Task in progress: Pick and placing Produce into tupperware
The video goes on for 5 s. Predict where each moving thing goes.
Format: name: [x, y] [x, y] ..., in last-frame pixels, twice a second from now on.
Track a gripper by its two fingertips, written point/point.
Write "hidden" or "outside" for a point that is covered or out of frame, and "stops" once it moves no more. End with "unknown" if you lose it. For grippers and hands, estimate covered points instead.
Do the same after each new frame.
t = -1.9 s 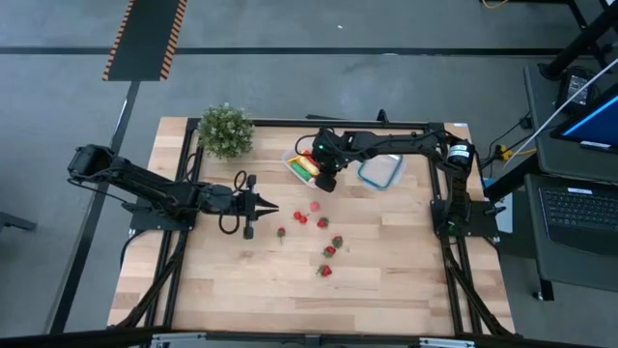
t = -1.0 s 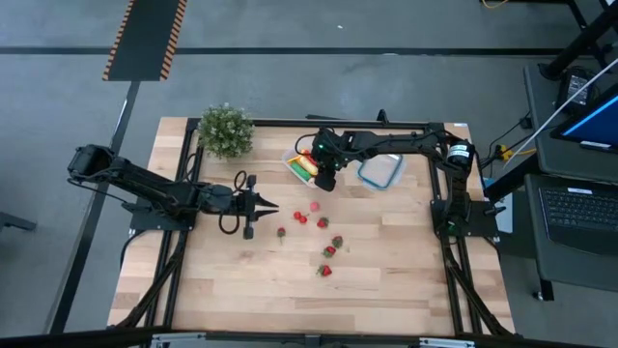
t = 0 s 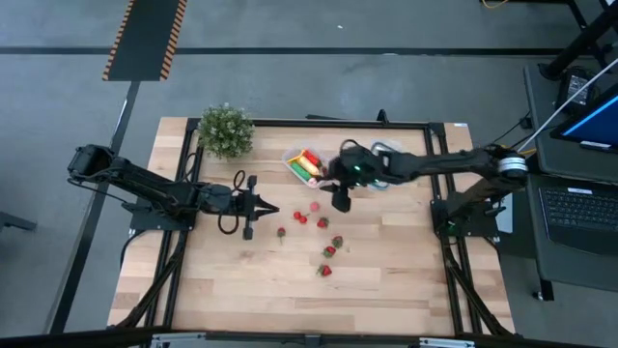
robot's left gripper: [280, 210]/[280, 210] [282, 213]/[281, 215] [300, 223]/[299, 229] [304, 229]/[301, 242] [290, 231]/[285, 242] [283, 236]/[276, 242] [282, 238]/[276, 242] [285, 239]/[279, 242] [283, 239]/[278, 242] [281, 239]/[279, 239] [283, 238]/[283, 238]
robot's right gripper: [321, 188]/[323, 180] [342, 213]/[342, 203] [349, 222]/[348, 212] [359, 229]/[357, 219] [360, 235]/[359, 225] stops

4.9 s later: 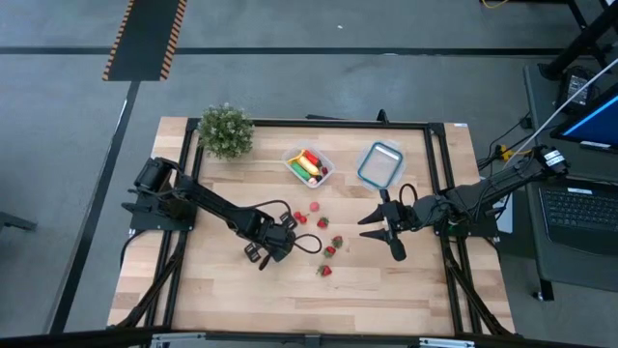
small strawberry: hidden hidden hidden [284, 228] [285, 219] [287, 203] [293, 181] [298, 161] [306, 152] [307, 148] hidden
robot's left gripper: [282, 238]/[282, 238] [291, 239]/[291, 239] [289, 234]/[289, 234] [291, 231]/[291, 231] [286, 232]/[286, 232] [292, 203]/[292, 203] [298, 180]/[298, 180] [301, 159]/[301, 159] [313, 151]/[313, 151] [311, 148]/[311, 148] [308, 149]/[308, 149]

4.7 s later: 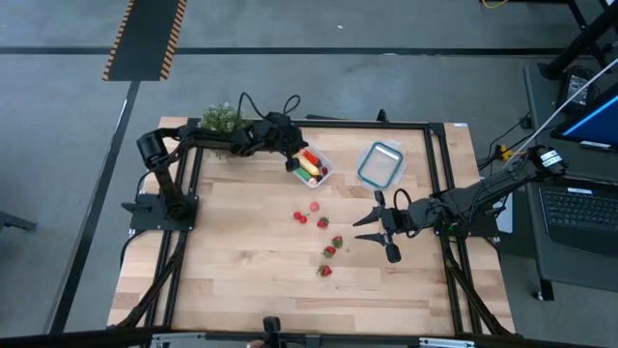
robot's left gripper: [308, 146]/[308, 146] [309, 150]/[309, 150] [310, 151]/[310, 151] [310, 148]/[310, 152] [313, 151]/[313, 155] [306, 181]/[305, 183] [297, 202]/[297, 202] [282, 211]/[282, 213] [280, 216]/[280, 219] [277, 223]/[277, 226] [275, 227]/[274, 228]
robot's right gripper: [356, 238]/[354, 227] [356, 238]/[354, 227] [356, 238]/[354, 227] [356, 238]/[354, 227] [356, 238]/[354, 227] [356, 238]/[354, 227] [356, 238]/[354, 227] [352, 238]/[351, 228] [340, 246]/[339, 235] [335, 266]/[335, 248] [329, 279]/[328, 262]

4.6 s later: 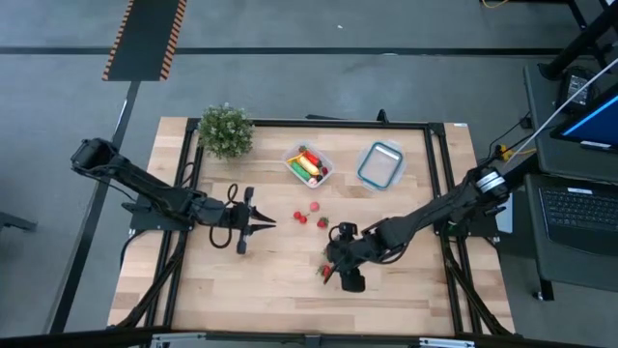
large strawberry: [324, 271] hidden hidden hidden hidden hidden hidden hidden [329, 249] [328, 245] [327, 237]
robot's left gripper: [276, 223]/[276, 225] [274, 228]/[274, 228] [274, 228]/[274, 230] [274, 227]/[274, 230] [274, 228]/[274, 230] [274, 229]/[274, 229] [273, 231]/[273, 232] [274, 230]/[274, 232] [275, 232]/[275, 232] [277, 238]/[276, 240] [288, 236]/[288, 238]
robot's right gripper: [336, 271]/[335, 254] [328, 279]/[328, 262] [327, 281]/[327, 264] [326, 281]/[327, 265] [324, 277]/[325, 263] [325, 273]/[326, 264] [321, 271]/[321, 262] [317, 251]/[318, 241] [322, 257]/[321, 247] [329, 253]/[328, 243] [327, 245]/[326, 235]

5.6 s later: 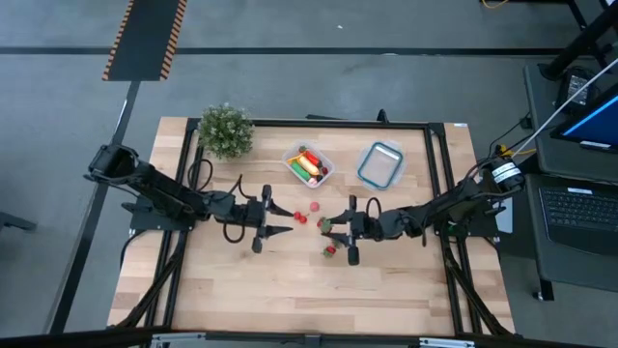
large strawberry: [325, 227] [308, 229] [304, 231] [304, 232] [305, 230] [301, 224] [296, 218] [295, 210] [295, 195] [300, 183] [305, 170]
robot's left gripper: [295, 216]/[293, 228] [304, 222]/[302, 233] [310, 227]/[308, 237] [309, 231]/[309, 231] [309, 230]/[309, 230] [306, 224]/[306, 224] [299, 218]/[299, 218] [300, 209]/[300, 209] [300, 193]/[300, 193] [305, 181]/[305, 181] [311, 168]/[311, 168]
robot's right gripper: [322, 234]/[322, 224] [303, 236]/[303, 227] [301, 237]/[301, 227] [301, 238]/[301, 229] [301, 238]/[301, 229] [301, 246]/[300, 221] [302, 246]/[301, 221] [322, 249]/[319, 223] [327, 239]/[330, 213] [325, 232]/[330, 207] [326, 231]/[330, 206]

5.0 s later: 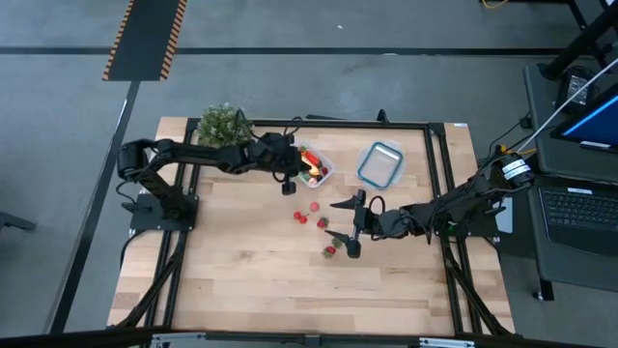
large strawberry: [305, 170] [303, 167] hidden hidden hidden hidden hidden hidden hidden hidden [292, 160]
robot's left gripper: [311, 168]/[311, 168] [308, 162]/[308, 162] [308, 157]/[308, 157] [300, 161]/[300, 161] [302, 159]/[302, 162] [301, 155]/[301, 163] [305, 152]/[305, 161] [309, 174]/[308, 184] [303, 194]/[301, 204] [291, 201]/[290, 212] [287, 210]/[286, 221]

